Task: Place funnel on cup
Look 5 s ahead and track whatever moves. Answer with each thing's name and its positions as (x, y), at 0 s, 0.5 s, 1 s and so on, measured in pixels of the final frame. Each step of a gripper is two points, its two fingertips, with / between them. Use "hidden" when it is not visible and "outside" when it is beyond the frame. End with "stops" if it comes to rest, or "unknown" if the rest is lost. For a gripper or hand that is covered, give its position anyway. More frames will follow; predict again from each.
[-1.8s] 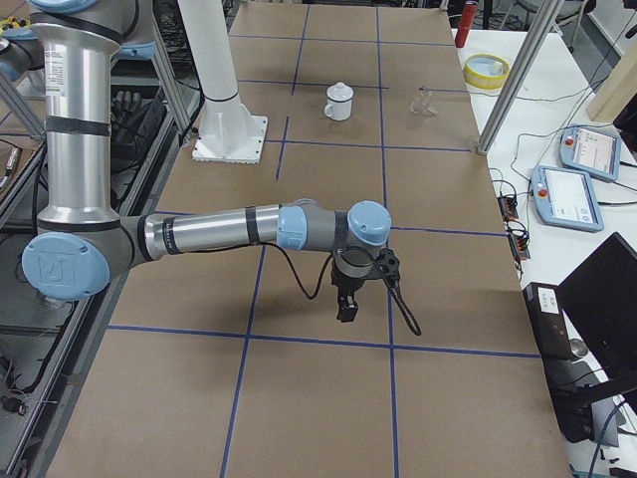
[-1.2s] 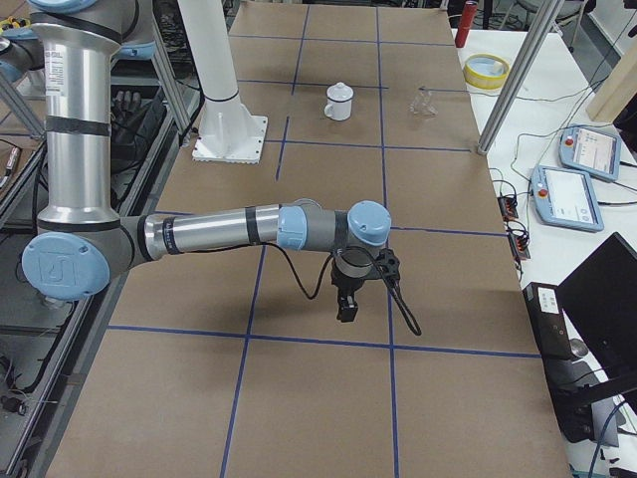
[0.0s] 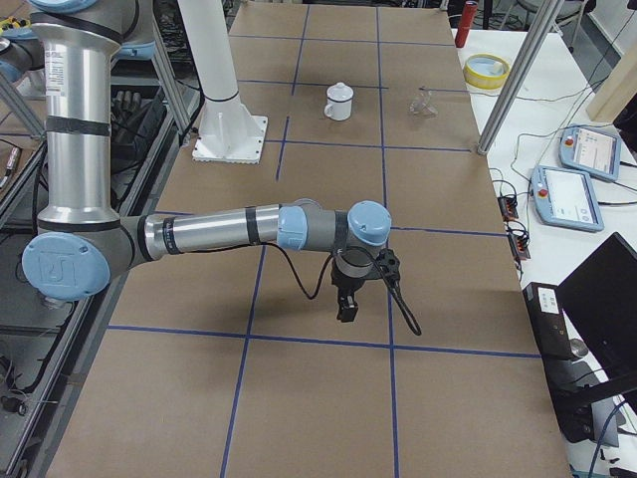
white cup lid with knob: (339, 91) (339, 91) (339, 91) (339, 91) (339, 91) (339, 91) (337, 80) (335, 70) (333, 60) (332, 73) (331, 88)
robot's left gripper: outside (367, 21)/(366, 27) (354, 62)/(356, 70) (345, 81)/(349, 92) (343, 84)/(346, 95) (340, 86)/(343, 97) (339, 87)/(340, 91) (339, 67)/(340, 72) (333, 57)/(333, 61) (335, 79)/(335, 83) (332, 86)/(333, 90)

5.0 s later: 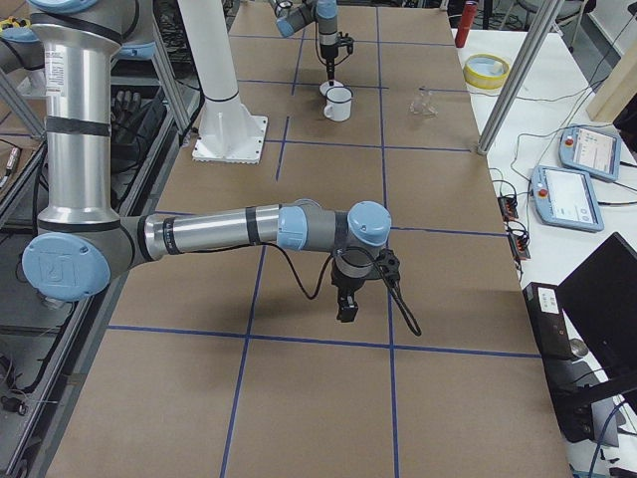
robot's left gripper: (332, 86)/(333, 90) (332, 88)/(332, 92) (333, 85)/(334, 93) (351, 65)/(355, 73) (385, 66)/(397, 66) (416, 86)/(433, 78) (419, 100)/(436, 93) (425, 102)/(432, 99) (433, 94)/(434, 94) (438, 85)/(438, 84) (429, 91)/(439, 87)

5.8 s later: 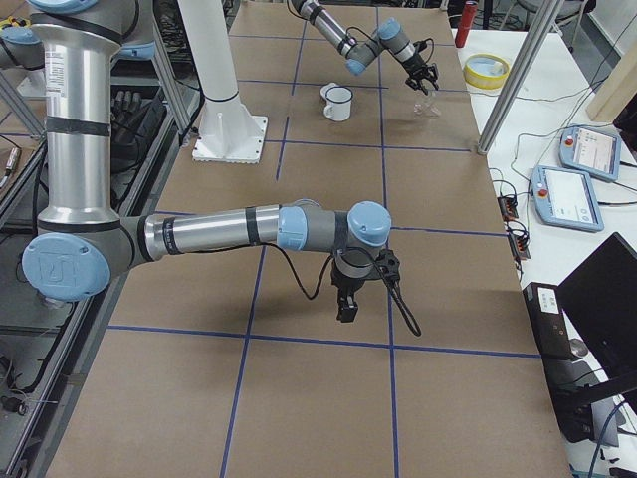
clear funnel: (427, 105) (427, 104) (427, 101) (407, 88) (378, 79) (349, 70) (340, 78) (338, 92) stops
robot's left gripper: (428, 98)/(438, 93) (431, 99)/(438, 96) (437, 94)/(438, 94) (426, 83)/(427, 83) (387, 63)/(387, 63) (359, 72)/(359, 73) (350, 94)/(350, 94) (347, 104)/(347, 105) (344, 99)/(349, 107) (350, 73)/(355, 85) (372, 29)/(369, 40)

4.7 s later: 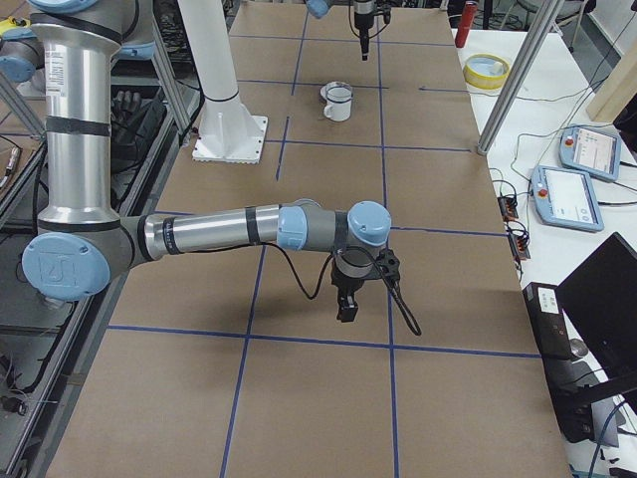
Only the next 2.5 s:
robot's left gripper: (363, 55)/(364, 66) (372, 9)/(367, 19) outside outside stops

